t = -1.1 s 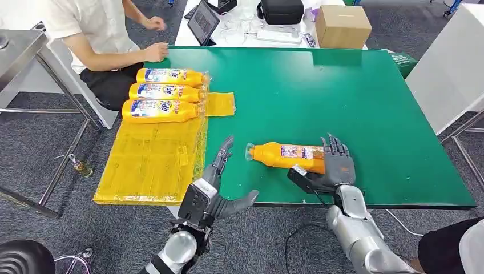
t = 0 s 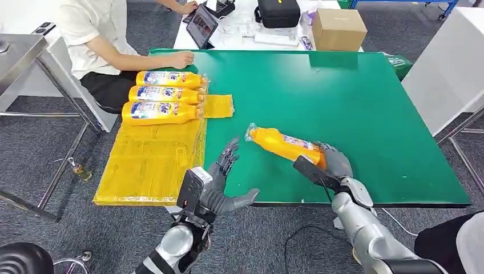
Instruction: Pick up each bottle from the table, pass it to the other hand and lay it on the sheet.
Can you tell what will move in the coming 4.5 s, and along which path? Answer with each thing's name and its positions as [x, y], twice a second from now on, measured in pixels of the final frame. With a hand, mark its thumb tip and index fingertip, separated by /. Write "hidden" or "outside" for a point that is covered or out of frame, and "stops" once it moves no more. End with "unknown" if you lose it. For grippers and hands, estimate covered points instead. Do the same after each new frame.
orange detergent bottle: [290, 148] [259, 155] [229, 163] [210, 169] [203, 171] [200, 169] [176, 158] [155, 149] [163, 163] [166, 166]
left robot hand: [258, 191]/[238, 138] [247, 187]/[223, 145] [235, 183]/[209, 152] [222, 174]/[192, 158] [213, 165]/[182, 159] [208, 161]/[179, 157] [191, 155]/[161, 143] [175, 152]/[153, 128] [182, 168]/[183, 144] [195, 177]/[200, 141]
right robot hand: [309, 163]/[315, 143] [277, 175]/[282, 151] [246, 187]/[250, 159] [228, 199]/[230, 168] [218, 210]/[223, 172] [210, 220]/[225, 169] [244, 197]/[273, 154] [278, 173]/[320, 140] [264, 174]/[303, 139] [257, 180]/[293, 143]
human hand (person in white shirt) on the left: [190, 53]/[194, 56] [191, 51]/[196, 54] [193, 50]/[198, 53] [194, 49]/[198, 52] [194, 49]/[198, 52] [194, 49]/[199, 52] [194, 50]/[199, 53] [174, 27]/[179, 29] outside outside
second person's hand: outside outside outside outside outside outside outside [466, 51]/[454, 65] [450, 74]/[440, 87] outside

